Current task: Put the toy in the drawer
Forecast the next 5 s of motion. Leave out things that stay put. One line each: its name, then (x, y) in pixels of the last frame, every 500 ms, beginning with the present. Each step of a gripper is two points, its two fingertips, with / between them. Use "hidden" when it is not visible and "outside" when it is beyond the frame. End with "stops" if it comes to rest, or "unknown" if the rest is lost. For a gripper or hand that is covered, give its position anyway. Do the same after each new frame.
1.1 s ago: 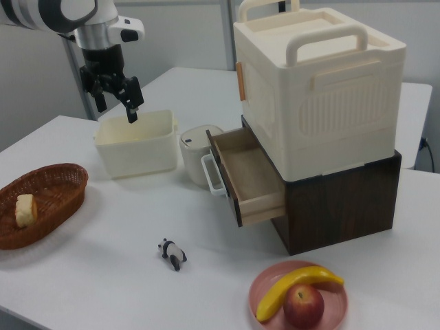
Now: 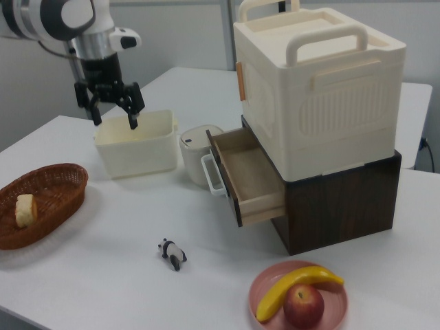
panda toy: (173, 254) (173, 254) (173, 254) (173, 254) (173, 254) (173, 254) (173, 252) (176, 244) (179, 237) (174, 205) (168, 168)
gripper: (135, 128)/(102, 126) (161, 156)/(125, 167) (170, 186)/(136, 200) (175, 209)/(143, 224) (184, 226)/(155, 241) (184, 234)/(156, 249) (187, 239)/(160, 253) (182, 249)/(170, 255) (186, 238)/(174, 245) (180, 198)/(168, 204) (177, 162)/(164, 167)

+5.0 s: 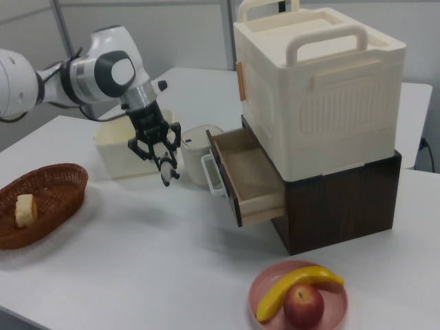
panda toy: (167, 169) (186, 155) (206, 140) (222, 132) (234, 132) (243, 139) (248, 156) (253, 173) stops
gripper: (177, 165)/(163, 170) (186, 140)/(173, 143) (215, 133)/(202, 134) (238, 127)/(225, 128) (249, 125)/(236, 127) (251, 128)/(238, 131) (252, 130)/(236, 133) (254, 126)/(230, 131) (206, 121)/(178, 119) (162, 123)/(135, 118) (144, 118)/(118, 109)

